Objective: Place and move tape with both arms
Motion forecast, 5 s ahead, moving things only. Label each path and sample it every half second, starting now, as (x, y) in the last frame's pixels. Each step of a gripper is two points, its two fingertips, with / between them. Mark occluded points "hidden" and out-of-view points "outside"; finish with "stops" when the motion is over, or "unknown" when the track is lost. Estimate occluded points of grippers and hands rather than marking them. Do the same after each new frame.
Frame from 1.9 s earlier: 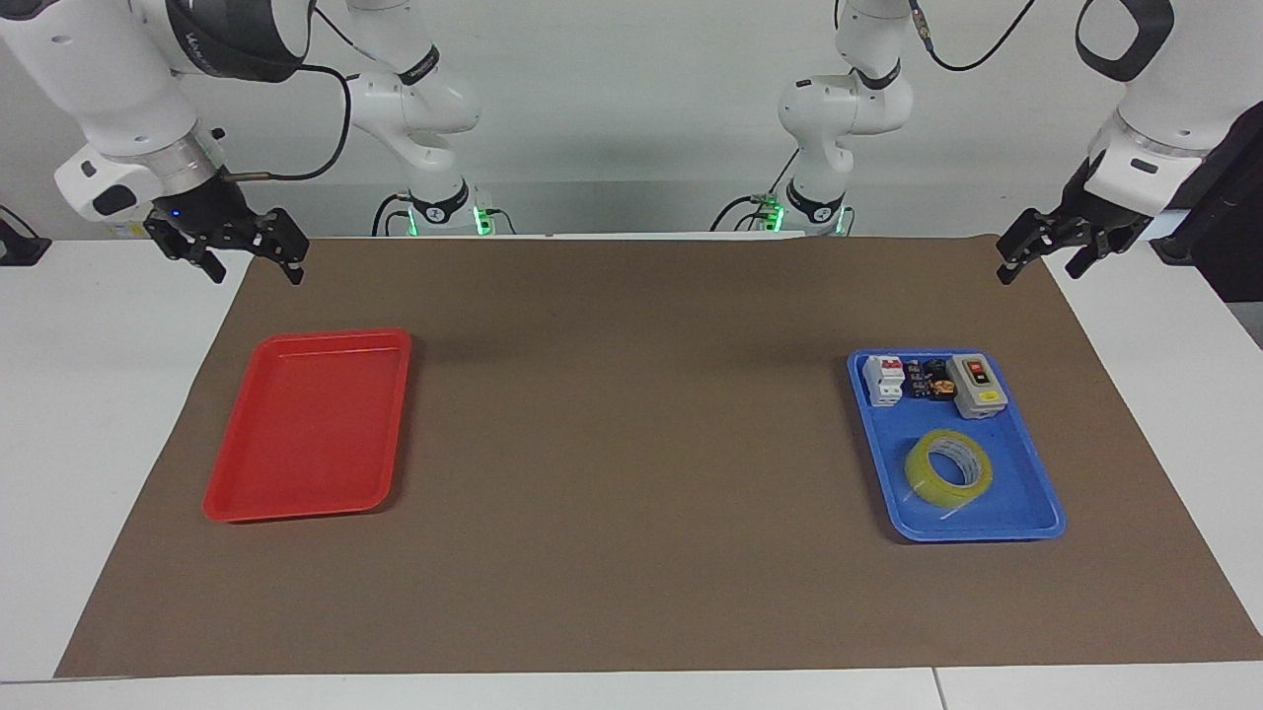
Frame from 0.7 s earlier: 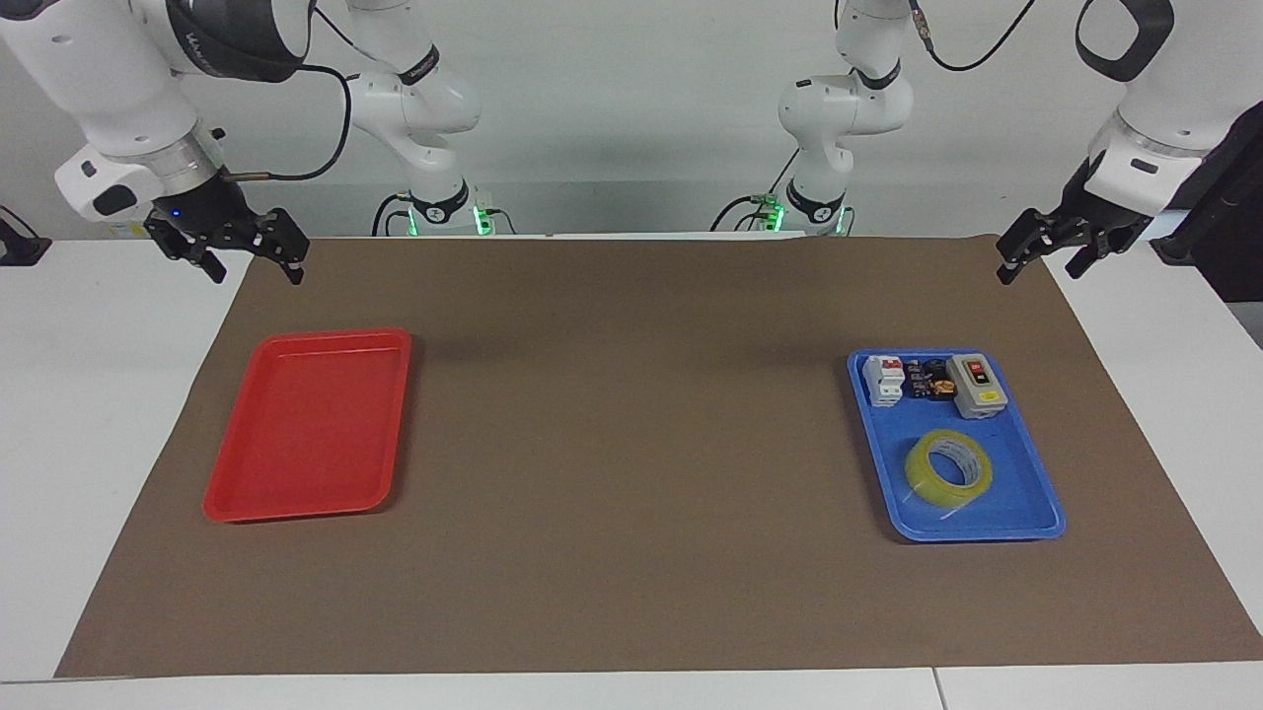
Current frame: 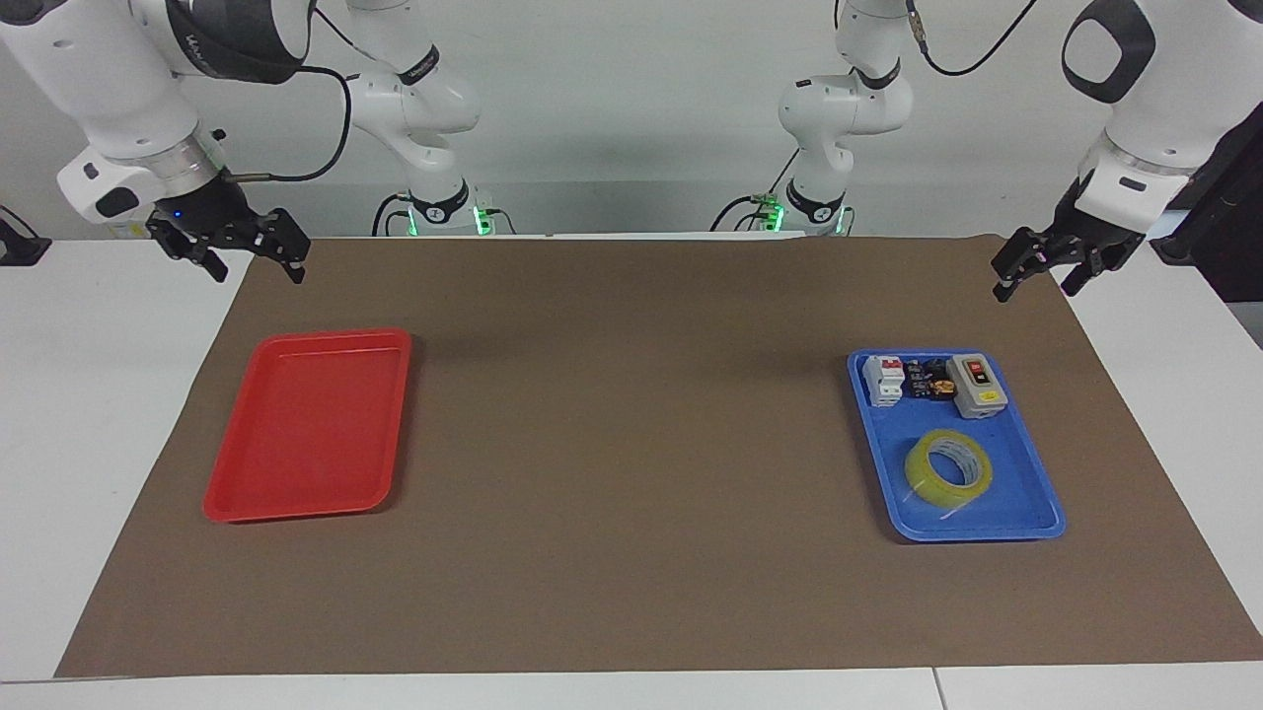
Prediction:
yellow tape roll: (949, 467) (949, 467) (949, 467) (950, 463) (953, 445) (915, 428) (756, 411) (638, 402) (614, 405) stops
robot's left gripper: (1005, 298)/(1069, 291) (987, 399)/(1044, 390) (965, 463)/(1019, 455) (962, 468)/(1014, 462) (975, 468)/(987, 467) (971, 418)/(984, 417) (768, 414)/(780, 412) (648, 398)/(660, 395) (632, 403)/(644, 400) (648, 406)/(689, 394) (800, 356)/(858, 342)
robot's right gripper: (225, 276)/(296, 277) (238, 284)/(309, 283) (243, 287)/(313, 285) (251, 287)/(321, 285) (252, 287)/(322, 285) (252, 287)/(322, 284) (199, 289)/(269, 291) (200, 291)/(269, 292) (207, 291)/(276, 292) (222, 294)/(292, 292) (416, 326)/(486, 321)

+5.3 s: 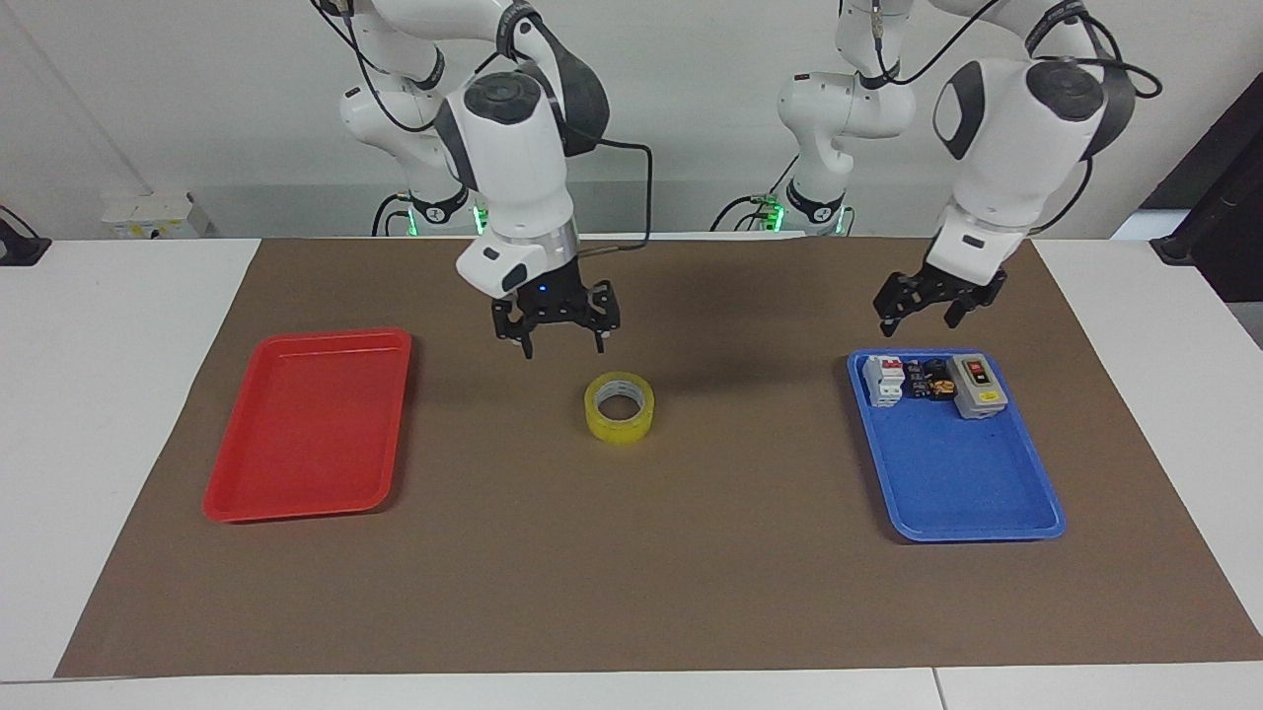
yellow tape roll: (620, 406) (620, 406) (620, 406) (619, 407) (586, 409) (471, 407) (333, 410) (312, 421) stops
robot's left gripper: (888, 333)/(947, 324) (987, 301)/(1050, 293) (999, 304)/(1061, 296) (1018, 293)/(1080, 284) stops
robot's right gripper: (529, 353)/(595, 348) (566, 401)/(625, 397) (565, 411)/(614, 408) (572, 411)/(606, 409) (576, 411)/(588, 411) (402, 399)/(416, 397) (288, 416)/(302, 414) (265, 425)/(278, 424) (274, 428)/(287, 426) (246, 427)/(299, 419) (223, 357)/(293, 350)

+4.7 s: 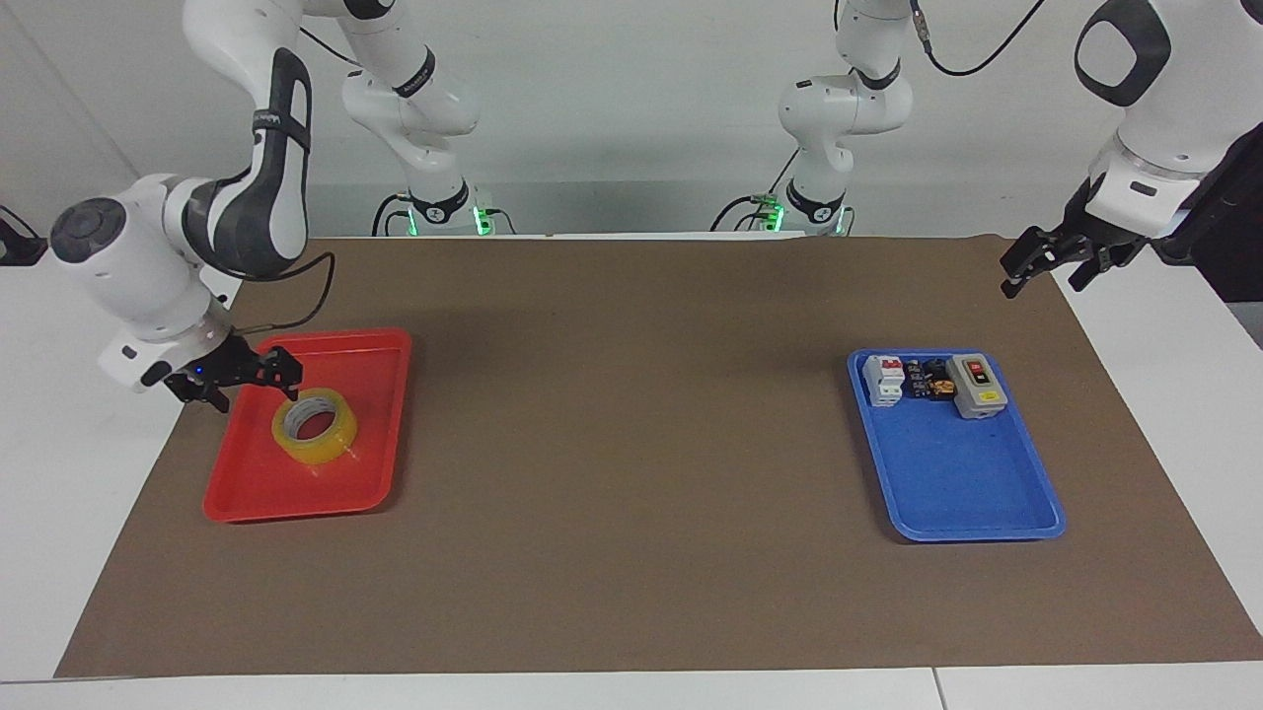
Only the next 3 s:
robot's right gripper: (227, 406)/(291, 396) (235, 313)/(310, 308) (207, 278)/(278, 279) stops

